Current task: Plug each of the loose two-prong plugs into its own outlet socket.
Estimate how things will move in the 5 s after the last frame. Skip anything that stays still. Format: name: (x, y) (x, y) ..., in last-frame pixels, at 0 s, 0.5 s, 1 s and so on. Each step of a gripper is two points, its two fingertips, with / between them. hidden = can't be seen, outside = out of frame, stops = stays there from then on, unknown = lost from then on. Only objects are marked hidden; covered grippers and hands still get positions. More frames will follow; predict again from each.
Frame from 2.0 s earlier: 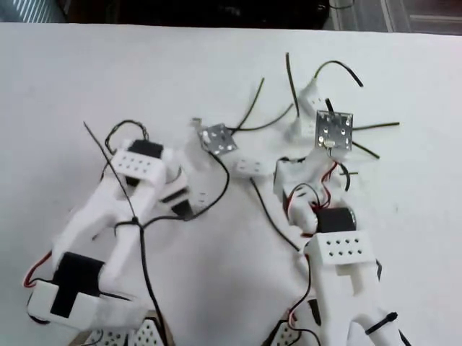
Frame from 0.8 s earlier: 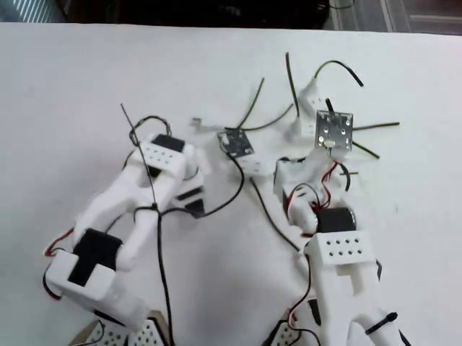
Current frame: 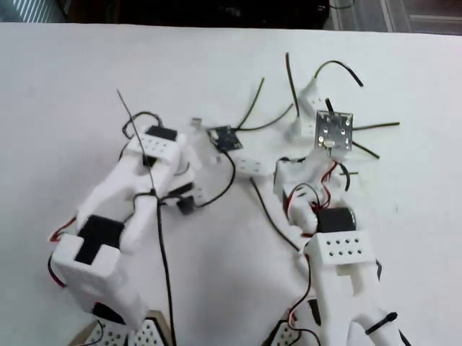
white socket with curved cord: (196, 197) (196, 203) (196, 203) (196, 203) (196, 203) (196, 203) (196, 203) (196, 203) (204, 201) (190, 158) (182, 158)
white plug with hooked cord: (305, 151) (305, 151) (279, 157) (231, 172) (209, 177) (205, 176) (204, 179) (204, 181) (209, 180) (204, 143) (194, 142)
left gripper: (188, 211)/(193, 186) (201, 213)/(198, 192) (188, 208)/(173, 190) (159, 213)/(137, 203) (148, 217)/(123, 209) (149, 218)/(123, 210) (149, 218)/(123, 210) (149, 218)/(123, 210) (149, 219)/(123, 211) (135, 217)/(108, 211) (135, 217)/(107, 211)
right gripper: (287, 159)/(302, 160) (287, 159)/(302, 160) (263, 164)/(280, 162) (219, 179)/(234, 174) (199, 184)/(214, 177) (197, 183)/(212, 175) (199, 187)/(213, 179) (200, 191)/(214, 183) (204, 190)/(219, 182) (196, 143)/(211, 138) (186, 145)/(201, 139)

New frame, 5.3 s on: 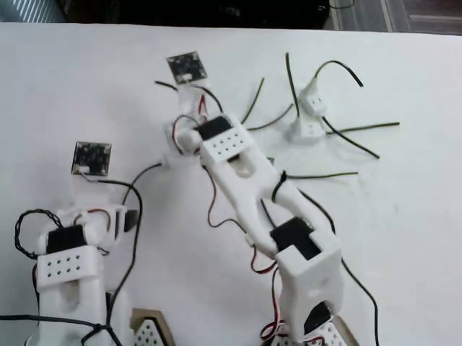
white plug with straighter cord: (224, 144) (224, 144) (224, 144) (222, 148) (219, 152) (230, 175) (241, 197) (249, 213) (252, 212) (259, 192) (257, 177)
left gripper: (134, 216)/(106, 211) (134, 216)/(106, 211) (134, 216)/(106, 211) (134, 216)/(106, 211) (134, 216)/(106, 211) (134, 216)/(106, 211) (134, 216)/(106, 211) (134, 216)/(106, 211) (134, 216)/(106, 211) (142, 208)/(114, 201) (160, 189)/(132, 182)
right gripper: (180, 146)/(196, 140) (209, 144)/(228, 138) (212, 149)/(232, 146) (212, 151)/(230, 148) (212, 154)/(228, 150) (224, 176)/(239, 171) (236, 198)/(249, 193) (244, 217)/(257, 211) (249, 221)/(261, 213) (256, 204)/(269, 197) (252, 189)/(265, 181)

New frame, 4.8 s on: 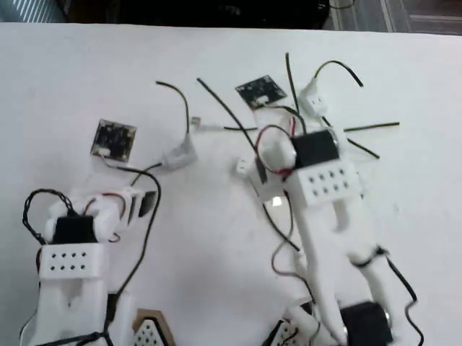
white plug with straighter cord: (266, 171) (244, 185) (222, 200) (263, 184) (313, 169) (326, 169) (326, 169) (326, 169) (326, 169) (302, 174) (272, 180)
white socket with straighter cord: (256, 169) (256, 169) (256, 169) (256, 169) (256, 169) (256, 167) (257, 166) (252, 166) (240, 178) (238, 183) (238, 186)
left gripper: (153, 195)/(125, 187) (170, 181)/(143, 174) (186, 168)/(160, 161) (201, 176)/(177, 163) (216, 188)/(205, 166) (235, 184)/(234, 158) (251, 187)/(253, 158) (248, 177)/(250, 157) (241, 191)/(238, 169) (218, 194)/(210, 176) (191, 195)/(179, 182)
right gripper: (263, 183)/(277, 178) (237, 197)/(247, 186) (210, 210)/(216, 195) (250, 184)/(262, 180) (302, 159)/(319, 166) (317, 158)/(334, 167) (317, 158)/(334, 167) (316, 159)/(333, 167) (317, 158)/(333, 167) (293, 165)/(309, 171) (262, 175)/(278, 176)

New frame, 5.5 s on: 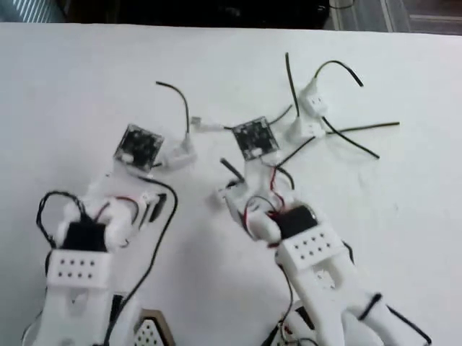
white plug with straighter cord: (243, 186) (234, 184) (231, 185) (228, 187) (224, 192) (222, 190) (249, 163) (274, 137) (264, 139) (253, 140) (248, 134)
white socket with straighter cord: (238, 189) (238, 189) (238, 189) (238, 189) (238, 189) (238, 189) (263, 169) (287, 150) stops
left gripper: (164, 195)/(148, 187) (158, 193)/(134, 186) stops
right gripper: (232, 185)/(248, 182) (226, 190)/(242, 184) (223, 191)/(239, 185) (222, 193)/(238, 186) (220, 200)/(234, 190) (218, 199)/(231, 188) (243, 172)/(258, 165) (264, 147)/(281, 143) (247, 151)/(264, 145) (229, 154)/(248, 148) (219, 142)/(238, 141)

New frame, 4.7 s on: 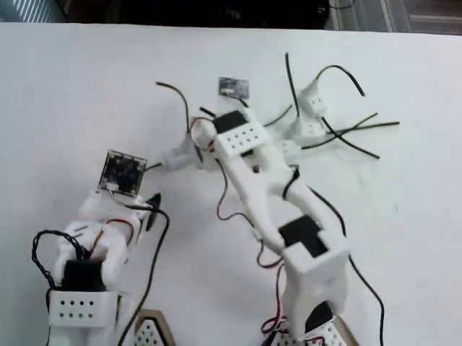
white plug with straighter cord: (249, 141) (251, 129) (257, 119) (261, 116) (261, 115) hidden hidden hidden hidden (261, 123) hidden
white socket with straighter cord: (284, 150) (284, 148) (280, 141) (279, 136) (279, 136) (279, 136) (279, 136) (279, 138) (280, 141) stops
white plug with gently curved cord: (213, 127) (213, 127) (213, 127) (211, 124) (210, 122) (210, 121) (210, 121) (209, 126) (207, 133) (202, 138) (196, 138)
right gripper: (222, 156)/(241, 149) (219, 135)/(238, 135) (220, 126)/(238, 129) (225, 123)/(242, 128) (229, 119)/(246, 121) (227, 121)/(244, 118) (225, 129)/(240, 119) (223, 135)/(238, 123) (220, 140)/(235, 128) (218, 138)/(234, 126) (218, 129)/(234, 119)

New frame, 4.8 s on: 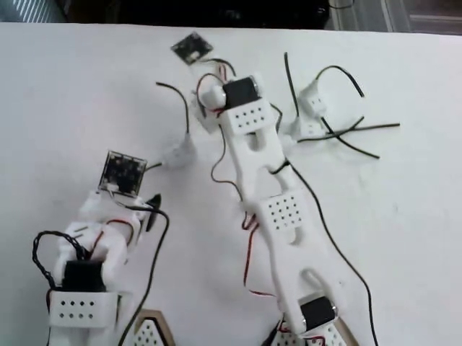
white plug with straighter cord: hidden hidden hidden (258, 127) hidden (251, 154) stops
white socket with straighter cord: (280, 143) (280, 143) (280, 143) (280, 144) (280, 149) (278, 156) stops
white plug with gently curved cord: (196, 138) (195, 138) (195, 138) (194, 139) (191, 136) (197, 103) (215, 175) (216, 199) (216, 197) (219, 188) (222, 179)
right gripper: (218, 130)/(234, 119) (217, 128)/(235, 119) (217, 143)/(232, 133) (217, 149)/(232, 138) (214, 146)/(228, 136) (212, 125)/(226, 118) (231, 126)/(247, 121) (234, 164)/(252, 158) (230, 181)/(247, 175) (224, 181)/(240, 174) (217, 180)/(232, 174)

